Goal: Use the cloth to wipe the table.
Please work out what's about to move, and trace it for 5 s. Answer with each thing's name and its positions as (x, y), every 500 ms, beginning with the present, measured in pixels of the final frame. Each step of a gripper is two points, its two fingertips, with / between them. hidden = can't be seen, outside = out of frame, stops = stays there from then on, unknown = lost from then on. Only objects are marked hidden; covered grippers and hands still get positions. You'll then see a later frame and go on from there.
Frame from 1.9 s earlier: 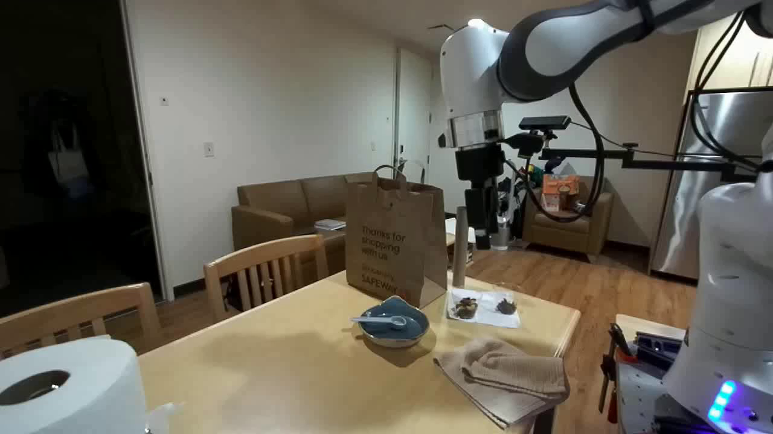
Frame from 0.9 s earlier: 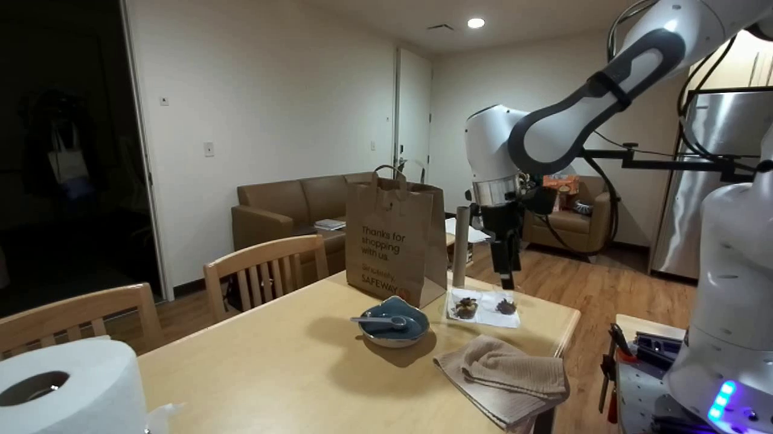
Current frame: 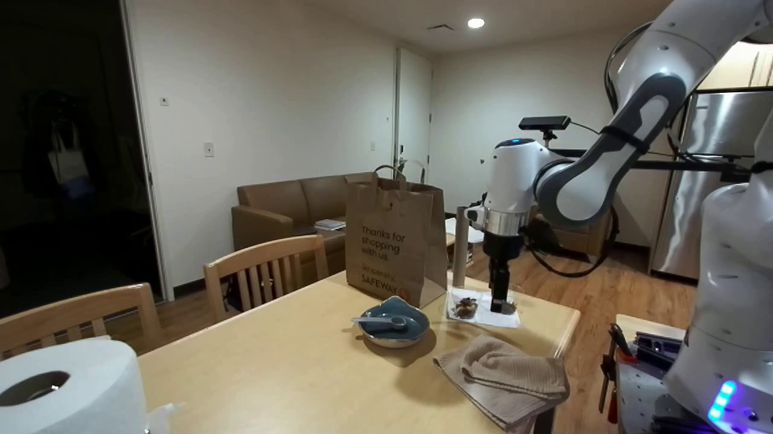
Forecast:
gripper: (493, 289)/(495, 310) (482, 284)/(487, 307) (491, 291)/(496, 313) (503, 305)/(511, 323) (508, 290)/(505, 313) (512, 292)/(508, 316) (525, 320)/(525, 338) (548, 325)/(549, 340) (555, 324)/(557, 339) (516, 309)/(513, 328) (535, 331)/(526, 361)

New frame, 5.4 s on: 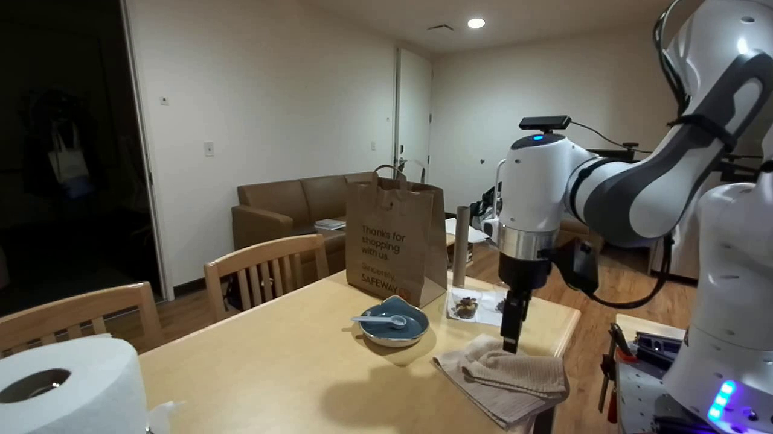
beige cloth: (504, 379) (504, 379) (504, 379) (502, 377) (496, 381) (464, 396) (458, 404) (469, 406) (453, 402) (413, 391) (377, 371)
gripper: (519, 321)/(510, 350) (489, 297)/(475, 320) (495, 324)/(478, 340) (483, 344)/(471, 353) (470, 347)/(466, 351) (444, 375)/(442, 380) (401, 355)/(399, 361) (427, 369)/(426, 374) (446, 384)/(445, 389) (394, 361)/(392, 365) (358, 345)/(356, 350)

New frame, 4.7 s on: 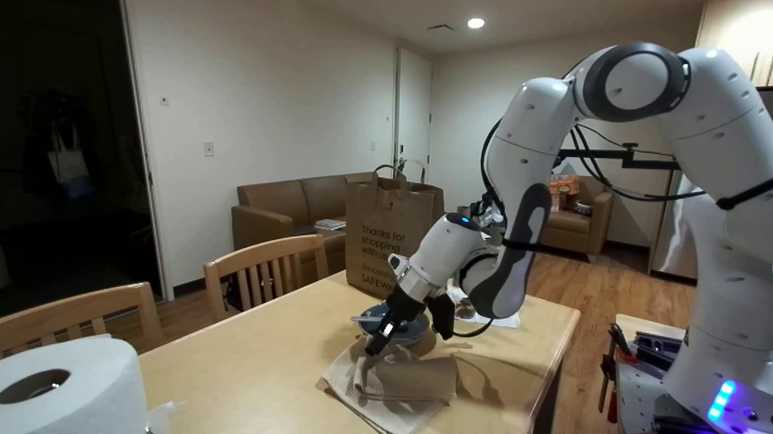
beige cloth: (391, 382) (365, 362) (342, 346) (349, 360) (373, 383) (400, 388) (447, 375) (456, 367) (459, 365) (405, 400) (407, 395)
blue bowl: (394, 323) (385, 318) (370, 309) stops
translucent plastic scoop: (382, 321) (374, 316) (360, 307) stops
gripper: (370, 350)/(368, 355) (346, 333)/(344, 337) (328, 321)/(326, 325) (328, 336)/(326, 339) (348, 362)/(347, 366) (376, 363)/(374, 367) (428, 346)/(425, 350) (458, 320)/(455, 324) (436, 336)/(433, 340) (380, 373)/(377, 378) (385, 364)/(382, 368)

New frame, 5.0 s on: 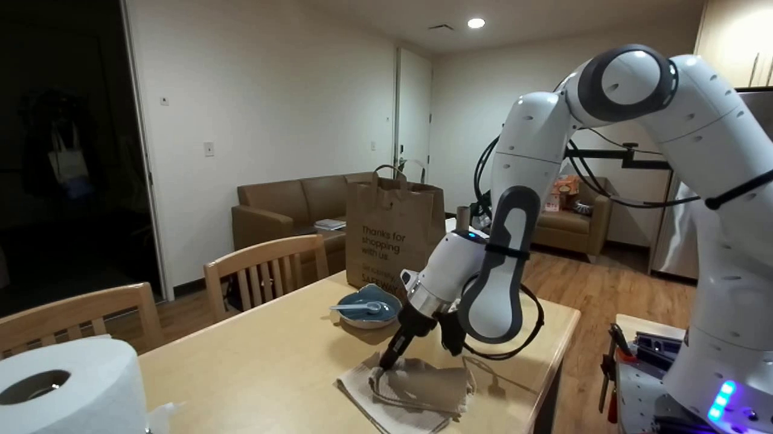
beige cloth: (407, 395) (414, 357) (419, 361) (424, 370) (432, 389) (451, 407) stops
gripper: (385, 364)/(382, 368) (404, 323)/(401, 326) (414, 332)/(407, 339) (409, 334)/(394, 350) (424, 361)/(410, 382) (431, 374)/(418, 397) (431, 373)/(418, 397) (401, 385)/(388, 417) (407, 391)/(395, 424) outside (431, 418)/outside

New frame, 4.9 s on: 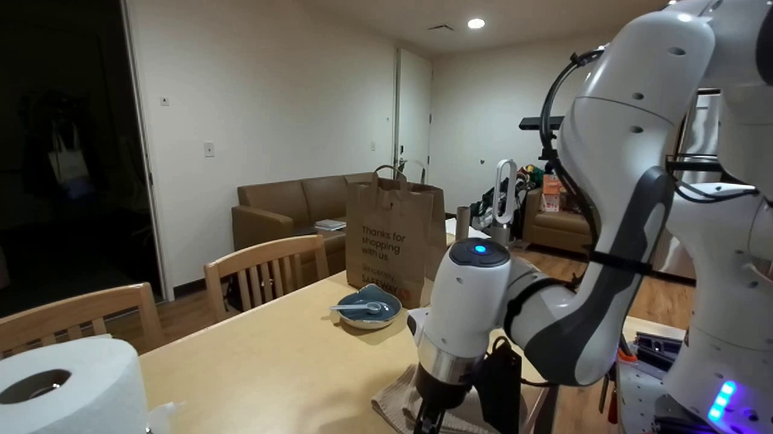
gripper: (431, 417)/outside (456, 424)/outside (476, 412)/outside (469, 409)/outside (472, 396)/outside (476, 392)/(452, 433) (476, 389)/(452, 428) (471, 389)/(448, 429) (466, 385)/(443, 426) (469, 380)/(445, 418) (464, 395)/(449, 418)

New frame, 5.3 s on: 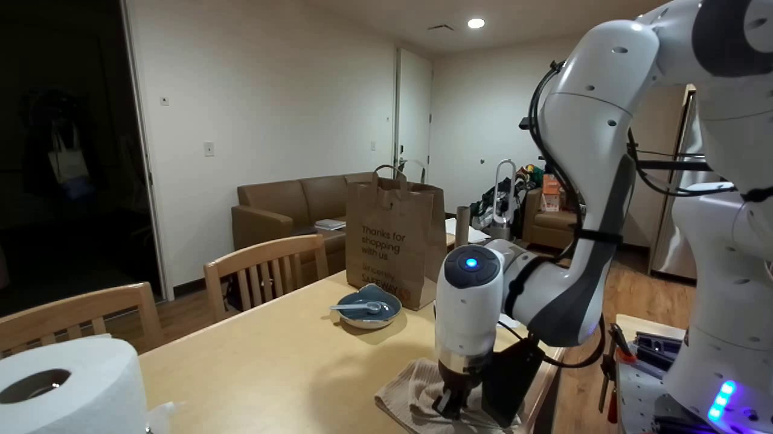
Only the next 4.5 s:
beige cloth: (449, 400) (438, 403) (415, 410) (403, 392) (406, 388) (409, 396) (407, 390) (404, 369) (417, 354) (418, 357)
gripper: (459, 403)/(453, 413) (445, 414)/(443, 416) (422, 403)/(421, 404) (409, 333)/(408, 333) (427, 331)/(425, 331) (436, 364)/(435, 364) (430, 351)/(429, 351) (418, 295)/(416, 294) (425, 283)/(424, 281) (426, 285)/(424, 283)

